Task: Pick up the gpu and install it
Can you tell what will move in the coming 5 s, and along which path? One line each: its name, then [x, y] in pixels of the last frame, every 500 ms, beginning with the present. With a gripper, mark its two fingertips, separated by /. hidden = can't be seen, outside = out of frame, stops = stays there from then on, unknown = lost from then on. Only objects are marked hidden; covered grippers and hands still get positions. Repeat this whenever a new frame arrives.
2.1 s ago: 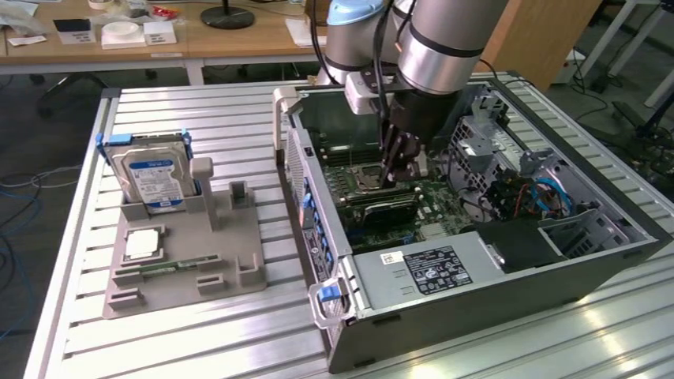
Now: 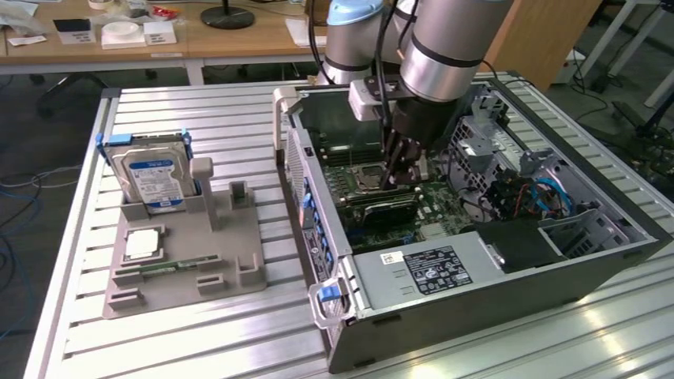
gripper: [387, 187]/[388, 187] [387, 190]/[387, 190] [386, 192]/[386, 193] [385, 195]/[385, 195] [384, 195]/[385, 196] [383, 196]/[384, 197] stops

